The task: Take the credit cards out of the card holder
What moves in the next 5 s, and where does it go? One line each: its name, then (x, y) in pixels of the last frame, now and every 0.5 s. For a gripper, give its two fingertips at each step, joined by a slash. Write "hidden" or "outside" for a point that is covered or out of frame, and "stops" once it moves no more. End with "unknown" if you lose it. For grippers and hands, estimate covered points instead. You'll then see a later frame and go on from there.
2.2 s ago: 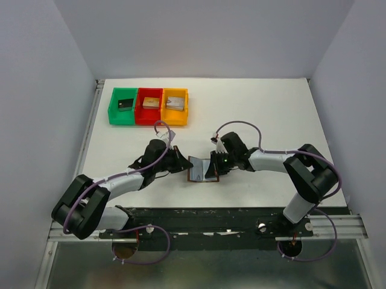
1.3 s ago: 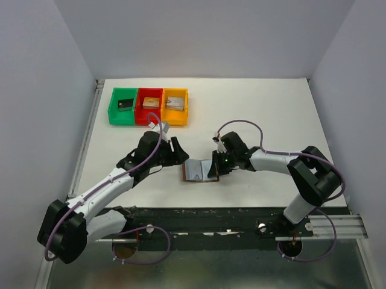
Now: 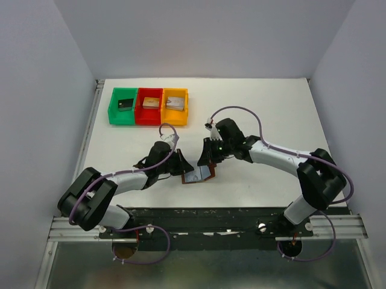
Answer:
robot's left gripper: (193, 168)/(193, 168) (190, 169)/(190, 169) (187, 171)/(187, 171) stops
robot's right gripper: (198, 164)/(200, 164) (198, 170)/(201, 169) stops

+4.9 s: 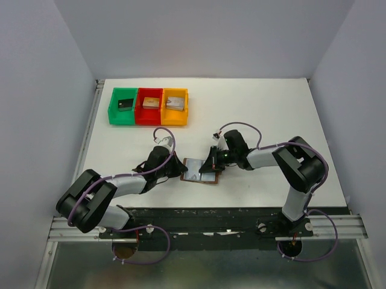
silver credit card: (193, 170) (194, 169) (194, 169) (194, 168) (196, 167) (197, 167) (198, 167) (199, 167) (200, 166) (202, 166) (205, 165)
robot's right gripper: (200, 171)/(200, 171) (201, 170)/(201, 170) (199, 168)/(202, 169) (197, 165)/(199, 166) (196, 166)/(199, 167) (196, 166)/(198, 167) (198, 167)/(199, 168) (199, 166)/(200, 167) (201, 166)/(203, 167) (204, 166)/(205, 166) (206, 165)/(206, 165)

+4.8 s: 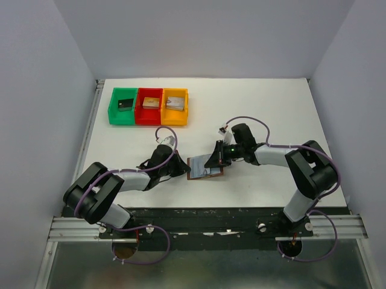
silver credit card: (203, 166) (208, 165) (213, 158) (217, 149) (211, 159) (203, 174) (200, 174) (198, 173) (194, 165) (190, 156) (189, 154)
robot's left gripper: (190, 168)/(190, 168) (190, 168)/(190, 168) (189, 169)/(189, 169) (188, 161)/(193, 160) (175, 144)/(183, 149) (186, 153)/(187, 165) (194, 166)/(193, 175) (195, 173)/(195, 173) (188, 163)/(188, 163) (183, 154)/(183, 154) (182, 154)/(182, 154)
robot's right gripper: (205, 166)/(206, 166) (209, 166)/(209, 166) (215, 162)/(215, 162) (218, 152)/(218, 152) (210, 161)/(210, 161) (207, 174)/(207, 174) (203, 177)/(203, 177) (203, 178)/(203, 176) (206, 160)/(213, 150) (200, 154)/(203, 149) (197, 151)/(197, 151)

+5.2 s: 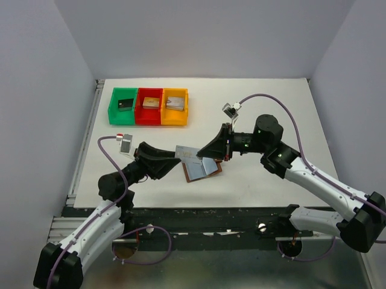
silver credit card: (189, 154) (189, 155) (168, 133) (157, 143) (153, 138) stops
robot's left gripper: (179, 151)/(180, 157) (181, 157)/(181, 157) (163, 136)/(163, 136) (152, 140)/(152, 140) (149, 137)/(149, 137) (147, 138)/(149, 135) (134, 141)/(140, 136) (165, 156)/(174, 154) (173, 165)/(181, 163) (175, 164)/(183, 162) (179, 165)/(183, 164)
robot's right gripper: (198, 153)/(198, 153) (198, 154)/(198, 154) (208, 151)/(218, 145) (210, 163)/(219, 159) (208, 164)/(217, 160) (207, 165)/(217, 161) (209, 163)/(221, 160) (211, 165)/(226, 163) (213, 165)/(226, 163) (216, 161)/(218, 161) (217, 167)/(219, 167)

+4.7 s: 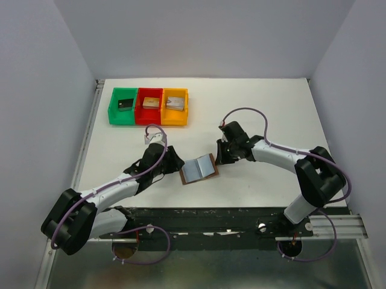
robot's left gripper: (176, 163)/(183, 162) (178, 167)/(185, 165) (182, 170)/(189, 169) (184, 171)/(191, 170) (186, 171)/(193, 170) (188, 168)/(195, 168) (189, 167)/(196, 167) (189, 167)/(197, 167) (186, 168)/(196, 168) (185, 167)/(195, 167) (174, 170)/(184, 168)
robot's right gripper: (216, 163)/(218, 163) (218, 172)/(219, 172) (217, 172)/(218, 172) (216, 173)/(217, 173) (215, 173)/(216, 173) (215, 173)/(216, 173) (215, 173)/(216, 173) (215, 173)/(216, 174) (215, 174)/(216, 174) (215, 174)/(216, 174) (221, 171)/(229, 171)

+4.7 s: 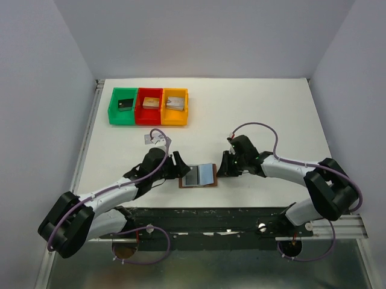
robot's left gripper: (179, 169)/(189, 168) (175, 166)/(183, 165) (189, 166)/(189, 166) (186, 169)/(186, 169) (185, 171)/(185, 171) (185, 170)/(185, 170) (184, 171)/(184, 171) (183, 172)/(183, 172) stops
robot's right gripper: (217, 175)/(220, 175) (220, 163)/(227, 162) (197, 171)/(202, 171) (195, 175)/(200, 175) (195, 176)/(199, 176) (193, 176)/(197, 176) (192, 177)/(196, 177) (191, 175)/(195, 176) stops

